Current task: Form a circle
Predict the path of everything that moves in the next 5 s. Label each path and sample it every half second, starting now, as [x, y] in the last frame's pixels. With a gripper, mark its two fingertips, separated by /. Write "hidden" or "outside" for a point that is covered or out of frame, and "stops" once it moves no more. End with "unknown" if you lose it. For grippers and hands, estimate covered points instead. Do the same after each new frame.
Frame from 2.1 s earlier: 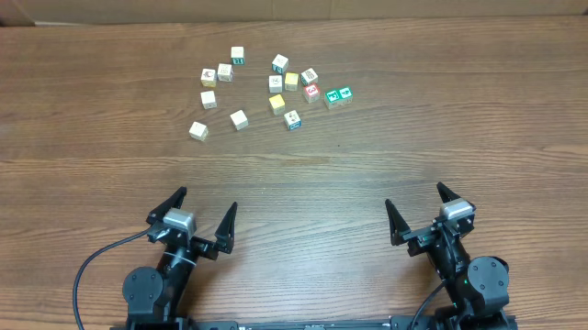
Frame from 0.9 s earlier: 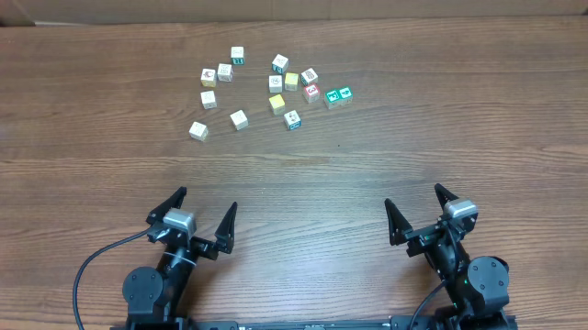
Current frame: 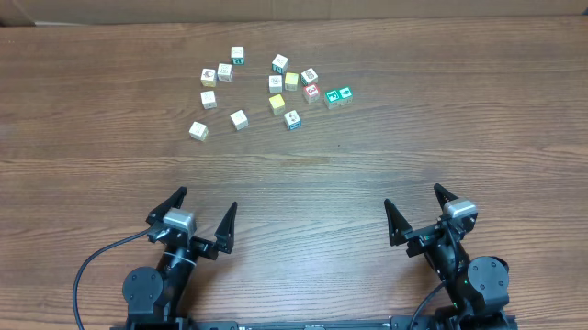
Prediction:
robot's left gripper: [186, 190]/[231, 203] [197, 194]/[236, 205] [213, 200]/[246, 215] [162, 148]/[213, 153] [152, 72]/[206, 68] [184, 74]/[229, 66] [192, 40]/[235, 29] [207, 80]/[247, 71] [214, 105]/[255, 96] [226, 113]/[259, 102] [232, 124]/[255, 117]

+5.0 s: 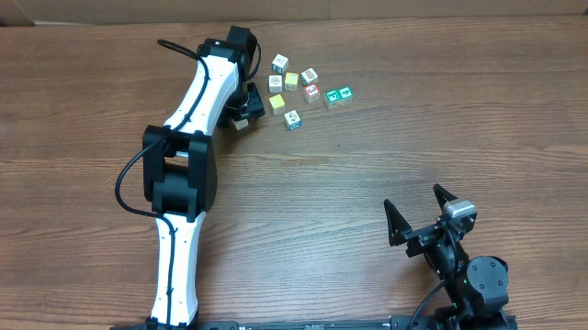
white wooden block: [240, 121] [243, 121] [245, 120] [256, 123] [296, 135] [297, 157] hidden hidden [292, 166] stops
robot's left gripper: [231, 125]/[255, 117] [238, 122]/[251, 117] [241, 121]/[248, 118] [253, 119]/[260, 118] [297, 132]/[305, 132] [292, 156]/[299, 157] [291, 154]/[299, 155] [287, 161]/[296, 160] [288, 165]/[295, 164] stops

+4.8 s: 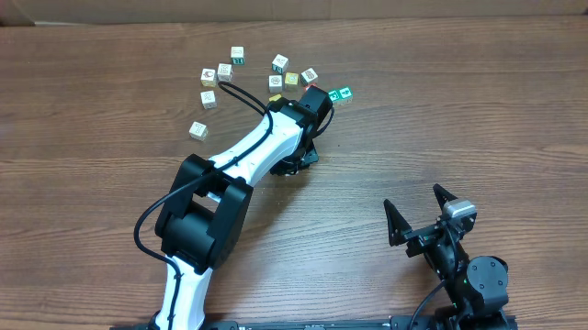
robot's left gripper: [285, 169]/[293, 166] [277, 169]/[292, 162] [269, 163]/[295, 152] [276, 111]/[308, 99] [272, 120]/[299, 108] [282, 118]/[308, 107] [285, 125]/[305, 116] [288, 123]/[298, 118] [284, 120]/[291, 117] [306, 113]/[314, 113] [318, 135]/[326, 138]

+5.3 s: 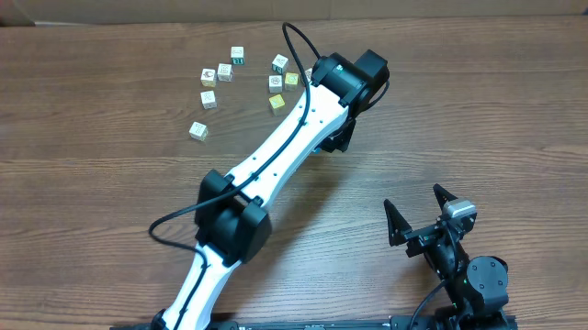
robot's left gripper: [310, 140]/[318, 143] [288, 164]/[297, 165] [282, 200]/[289, 197] [297, 192]/[305, 190] [293, 190]/[301, 191] [295, 189]/[303, 190] [296, 181]/[303, 181] [294, 181]/[302, 182] [295, 180]/[303, 181] [293, 180]/[306, 181] [291, 183]/[301, 184]

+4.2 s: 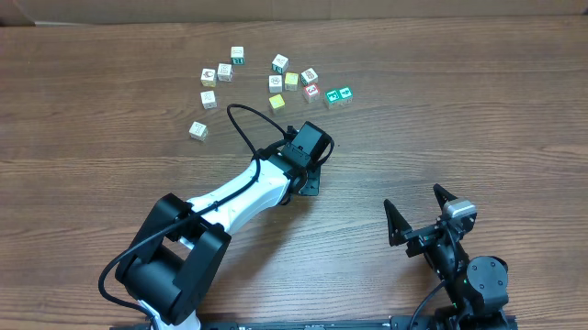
robot's left gripper: [293, 180]/[306, 181] [293, 181]/[305, 182] [301, 165]/[312, 166] [298, 178]/[306, 178] [298, 180]/[306, 180] [296, 182]/[303, 183] [294, 180]/[305, 180] [292, 180]/[307, 180] [287, 189]/[305, 190] [302, 169]/[303, 169] [235, 135]/[235, 135]

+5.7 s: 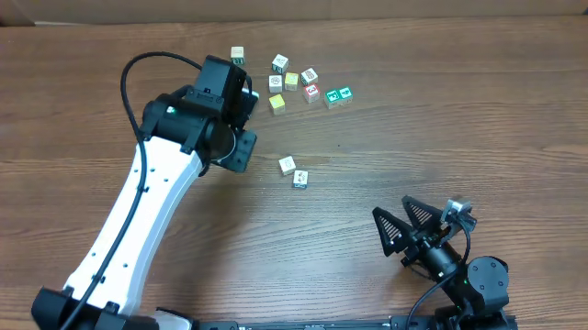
robot's left gripper: [228, 150]/[241, 155] [193, 138]/[239, 156] stops
robot's right gripper: [376, 211]/[401, 200] [370, 217]/[393, 206] [369, 149]/[402, 141] [346, 83]/[376, 73] [347, 73]/[376, 63] [350, 80]/[376, 72] [345, 75]/[371, 65] [342, 85]/[368, 75] [345, 95]/[373, 85] [342, 100]/[366, 91] [352, 98]/[365, 94]

